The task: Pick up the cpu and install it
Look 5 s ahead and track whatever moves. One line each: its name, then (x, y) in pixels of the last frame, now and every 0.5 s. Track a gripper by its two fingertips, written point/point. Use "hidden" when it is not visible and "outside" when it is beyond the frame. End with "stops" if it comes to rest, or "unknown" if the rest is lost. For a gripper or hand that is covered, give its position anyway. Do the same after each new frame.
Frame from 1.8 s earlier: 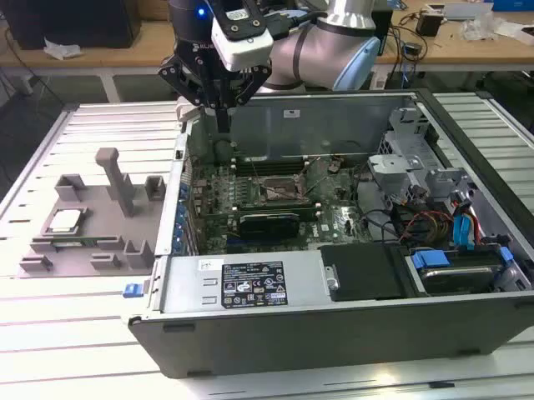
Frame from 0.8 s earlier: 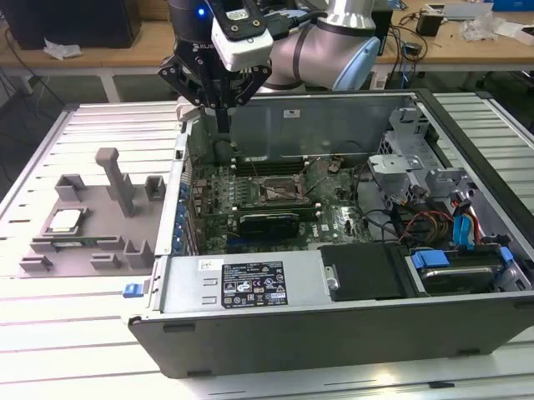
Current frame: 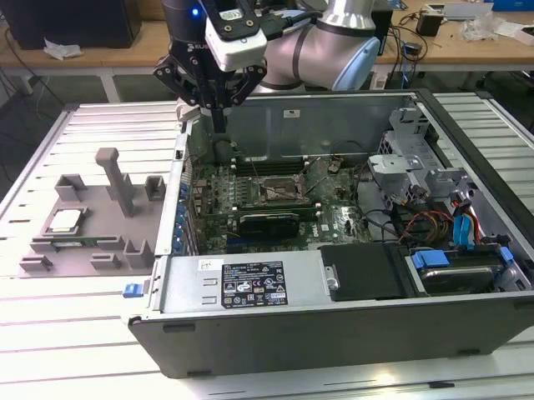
gripper: (223, 130)/(223, 130) (219, 130)/(219, 130) (216, 130)/(215, 130) (210, 130)/(210, 130) (206, 130)/(205, 130) (202, 130)/(201, 130) (197, 130)/(197, 130) (190, 130)/(190, 130) (183, 130)/(182, 130) (174, 130)/(173, 130) (162, 129)/(162, 129)

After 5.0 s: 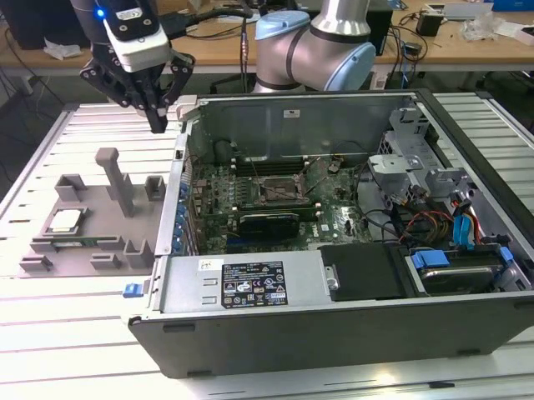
gripper: (162, 129)/(162, 129) (153, 129)/(153, 129) (143, 129)/(143, 129) (132, 129)/(132, 129) (121, 129)/(120, 129) (108, 129)/(107, 129) (98, 129)/(98, 129) (89, 132)/(89, 132) (84, 137)/(83, 137) (77, 142)/(76, 142) (67, 146)/(67, 146)

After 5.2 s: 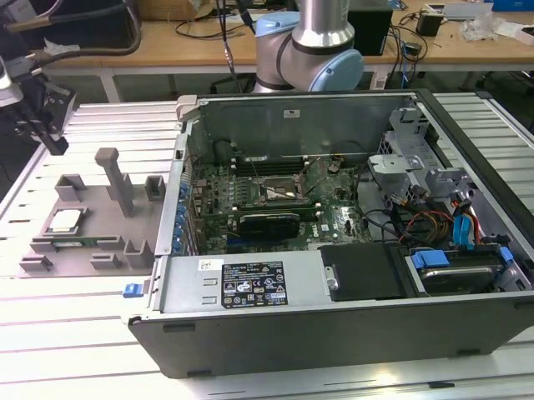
gripper: (63, 148)/(62, 148) (55, 154)/(55, 154) (55, 159)/(54, 159) (55, 159)/(54, 159) (55, 159)/(54, 159) (55, 160)/(54, 160) (54, 163)/(54, 163) (54, 167)/(54, 167) (56, 175)/(56, 175) (58, 181)/(58, 181) (58, 186)/(58, 186)

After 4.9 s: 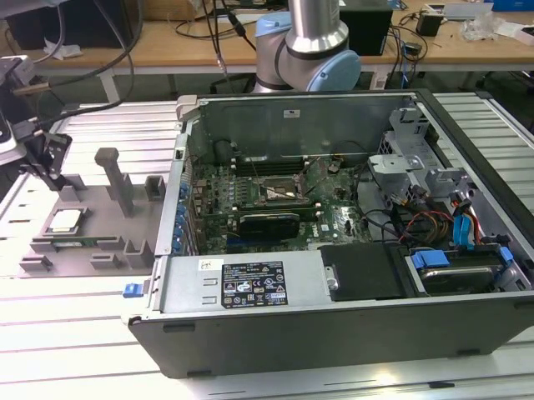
gripper: (58, 185)/(58, 185) (57, 189)/(57, 189) (58, 193)/(58, 193) (60, 197)/(59, 197) (61, 199)/(61, 199) (63, 203)/(63, 203) (64, 206)/(63, 206) (64, 209)/(64, 209) (62, 213)/(62, 213) stops

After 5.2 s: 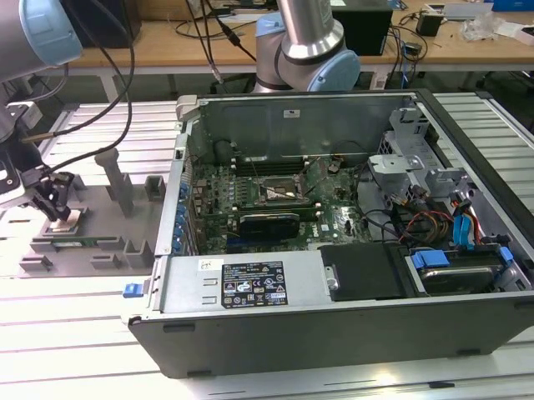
gripper: (62, 216)/(59, 216) (69, 215)/(52, 216) (74, 214)/(45, 215) (75, 216)/(47, 217) (76, 217)/(48, 218) stops

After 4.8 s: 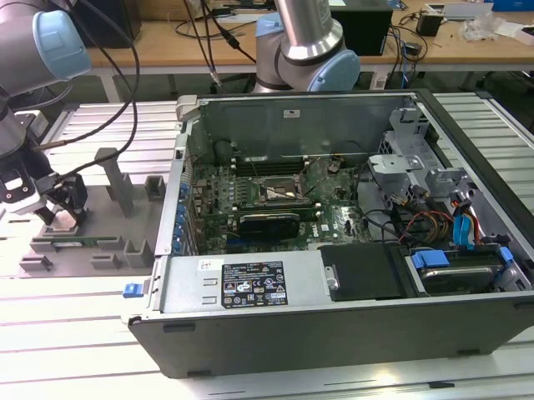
silver square CPU: (65, 220) (65, 220) (65, 220) (65, 220) (65, 220) (65, 220) (65, 220) (64, 219) (62, 217) (60, 215) (58, 211)
gripper: (80, 218)/(51, 219) (80, 218)/(52, 219) (80, 217)/(51, 219) (79, 218)/(51, 219) (80, 218)/(51, 219) (80, 218)/(51, 219) (79, 218)/(53, 219) (78, 218)/(54, 219) (77, 216)/(52, 218) (75, 213)/(50, 214) (72, 208)/(46, 209)

